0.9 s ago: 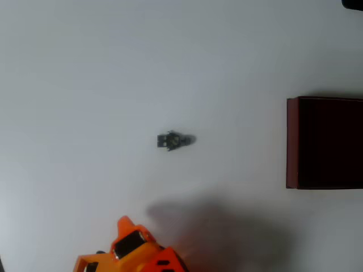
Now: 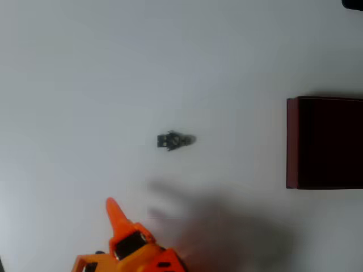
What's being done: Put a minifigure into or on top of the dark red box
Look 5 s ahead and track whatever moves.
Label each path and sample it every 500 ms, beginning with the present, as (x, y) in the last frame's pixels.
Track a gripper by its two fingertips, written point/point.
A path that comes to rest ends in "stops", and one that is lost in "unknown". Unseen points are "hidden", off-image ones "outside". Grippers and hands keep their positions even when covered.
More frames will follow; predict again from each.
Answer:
orange robot gripper: (110, 198)/(129, 226) (117, 176)/(137, 218) (142, 158)/(150, 190) (154, 144)/(160, 174) (167, 130)/(170, 159) (171, 129)/(173, 154) (174, 132)/(175, 151) (176, 134)/(177, 149) (179, 138)/(180, 151) (182, 141)/(183, 153) (238, 148)/(235, 158)

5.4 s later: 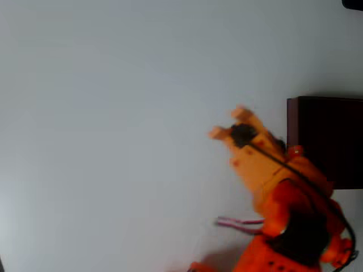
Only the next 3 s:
orange robot gripper: (293, 155)/(286, 164) (362, 143)/(354, 151) (356, 137)/(341, 152) (213, 153)/(220, 184) (101, 176)/(123, 215) (113, 220)/(124, 237) (115, 223)/(119, 228)

